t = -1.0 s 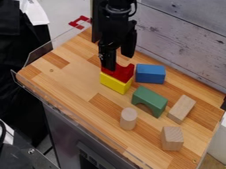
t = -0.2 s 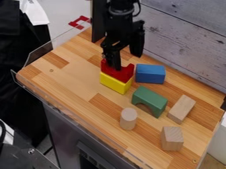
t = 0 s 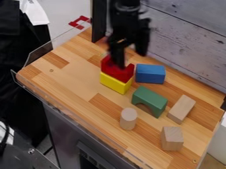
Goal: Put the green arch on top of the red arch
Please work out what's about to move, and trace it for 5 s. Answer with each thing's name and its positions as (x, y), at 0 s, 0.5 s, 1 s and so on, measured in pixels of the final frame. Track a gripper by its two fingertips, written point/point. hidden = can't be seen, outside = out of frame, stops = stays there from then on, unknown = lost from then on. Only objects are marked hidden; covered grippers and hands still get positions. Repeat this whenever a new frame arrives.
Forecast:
green arch block: (150, 101) (150, 101) (149, 102) (147, 103) (149, 103) (157, 92) (169, 74) (145, 58) (129, 49) (122, 50) (120, 52)
black robot gripper: (120, 67)/(142, 54) (146, 85)/(168, 76) (139, 104)/(159, 95) (136, 105)/(155, 96) (139, 104)/(155, 96) (148, 92)/(162, 85) (160, 74)/(174, 67) (136, 58)/(150, 51) (118, 49)/(132, 41) (112, 50)/(125, 42) (110, 53)/(123, 45)

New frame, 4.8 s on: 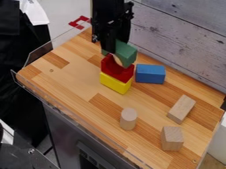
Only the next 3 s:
green arch block: (120, 52) (121, 53) (119, 54) (118, 55) (119, 57) stops
black robot gripper: (110, 52)/(123, 44) (111, 53)/(123, 46) (109, 55)/(122, 47) (108, 56)/(121, 48) (109, 58)/(123, 48) (106, 45)/(124, 32) (104, 37)/(124, 22)

